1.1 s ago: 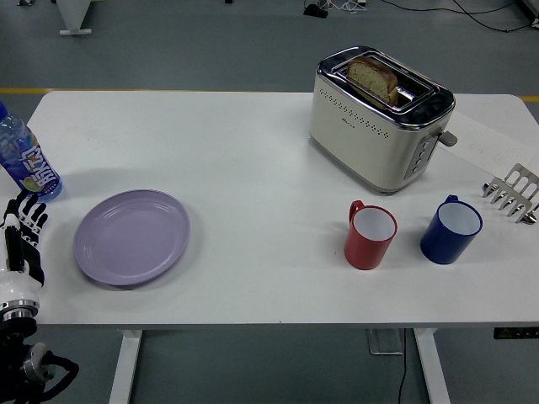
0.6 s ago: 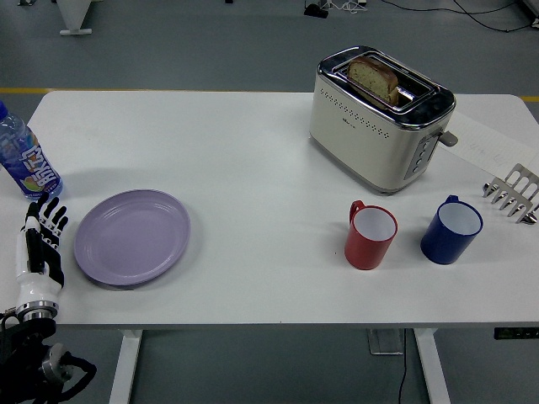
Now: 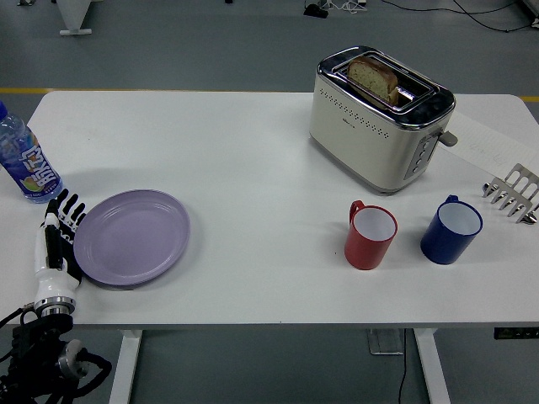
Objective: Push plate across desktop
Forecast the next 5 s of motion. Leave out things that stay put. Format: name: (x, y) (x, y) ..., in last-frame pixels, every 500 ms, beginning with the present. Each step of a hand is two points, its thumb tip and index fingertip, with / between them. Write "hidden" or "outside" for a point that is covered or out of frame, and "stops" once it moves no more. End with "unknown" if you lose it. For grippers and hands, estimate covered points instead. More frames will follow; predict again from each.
purple plate: (131, 237) (145, 234) (159, 231) (182, 233) (201, 238) (218, 242) (234, 248) (250, 255) (263, 261) stops
black and white robot hand: (52, 202)/(66, 191) (70, 199)/(83, 189) (87, 197)/(99, 186) (113, 198)/(127, 187) (135, 200)/(149, 189) (153, 200)/(169, 189) (170, 199)/(187, 189) (187, 200)/(204, 191) (199, 201)/(217, 192) (187, 192)/(207, 183) (142, 174)/(166, 169)

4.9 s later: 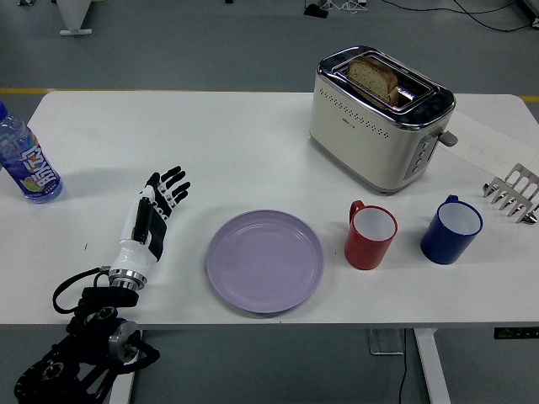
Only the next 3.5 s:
black and white robot hand: (156, 175)/(179, 169) (83, 171)/(112, 170) (16, 172)/(45, 168) (0, 180)/(21, 169) (0, 187)/(13, 171) (0, 193)/(10, 175) (0, 198)/(15, 180) (0, 199)/(18, 182)

